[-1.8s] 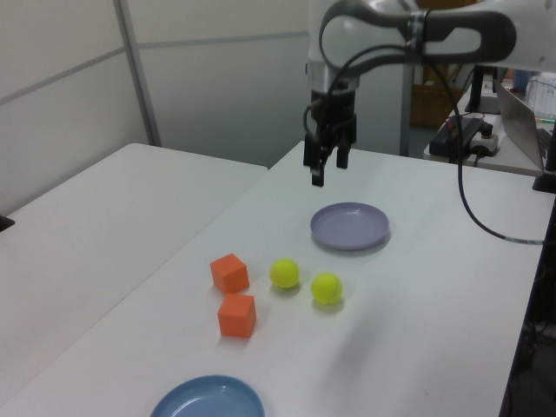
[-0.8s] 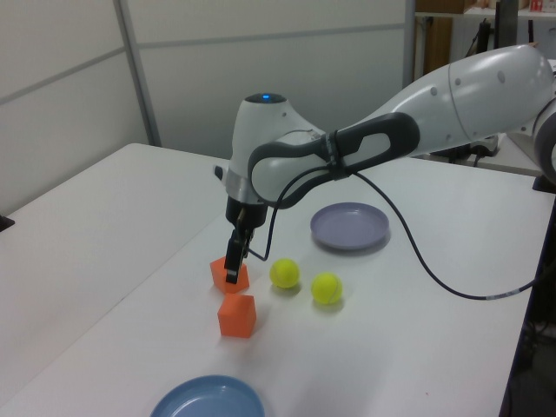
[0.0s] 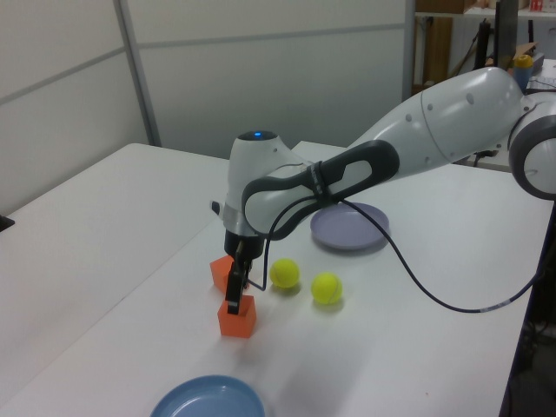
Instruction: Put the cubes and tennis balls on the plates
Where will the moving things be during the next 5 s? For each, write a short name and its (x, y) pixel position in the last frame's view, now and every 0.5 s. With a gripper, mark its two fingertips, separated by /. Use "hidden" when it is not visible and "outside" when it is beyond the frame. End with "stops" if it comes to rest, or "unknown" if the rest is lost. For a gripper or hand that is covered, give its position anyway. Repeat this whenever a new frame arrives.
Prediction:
orange cube: (237, 315) (235, 317) (236, 318) (231, 315) (187, 356) (187, 389) (189, 415) (195, 415) stops
gripper: (243, 287)/(235, 311) (241, 299)/(232, 323) (244, 307)/(237, 326) (238, 305)/(233, 322) (195, 336)/(189, 361) (186, 402)/outside outside (185, 359)/(171, 401) (219, 244)/(189, 263) (238, 239)/(204, 249) (247, 249)/(214, 262)

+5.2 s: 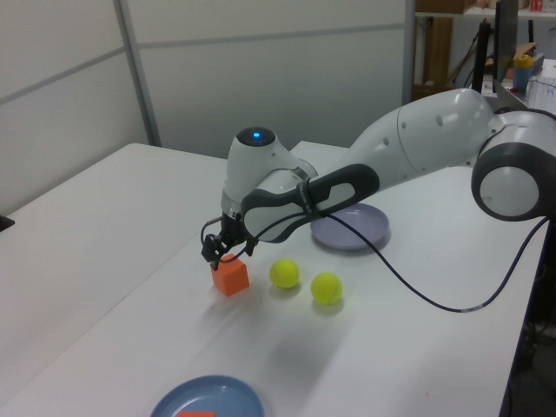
orange cube: (229, 275) (229, 275) (223, 265) (178, 302) (185, 375) (187, 408) (190, 408) (202, 401) (215, 402) stops
gripper: (249, 253)/(217, 266) (251, 265)/(219, 279) (237, 264)/(217, 274) (185, 278)/(164, 295) (200, 375)/(185, 406) (197, 397)/outside (205, 389)/outside (231, 285)/(210, 321) (262, 267)/(244, 295) (297, 259)/(279, 285) (333, 258)/(317, 282)

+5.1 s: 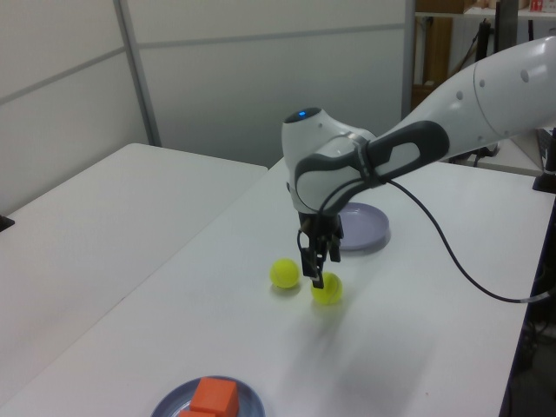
yellow tennis ball: (327, 288) (327, 288) (327, 288) (325, 288) (315, 253) (326, 202) (319, 224) (324, 219) (337, 222) stops
gripper: (337, 262)/(321, 286) (344, 259)/(327, 283) (344, 270)/(327, 294) (339, 281)/(327, 297) (326, 258)/(315, 273) (339, 201)/(325, 210) (332, 222)/(318, 232) (337, 216)/(322, 227) (338, 193)/(318, 206) (286, 244)/(267, 261) (291, 245)/(271, 261)

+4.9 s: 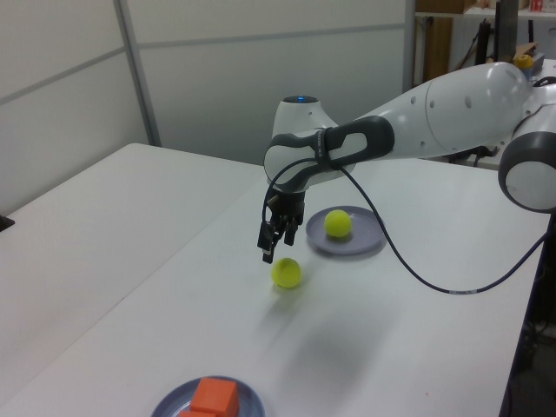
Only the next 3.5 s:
yellow tennis ball: (286, 273) (286, 273) (286, 272) (294, 259) (322, 237) (339, 231) (350, 235) (356, 236)
gripper: (289, 244)/(270, 261) (301, 262)/(282, 279) (300, 269)/(286, 282) (297, 237)/(283, 248) (336, 226)/(324, 237) (351, 230)/(339, 242) (365, 221)/(349, 236) (346, 198)/(326, 212)

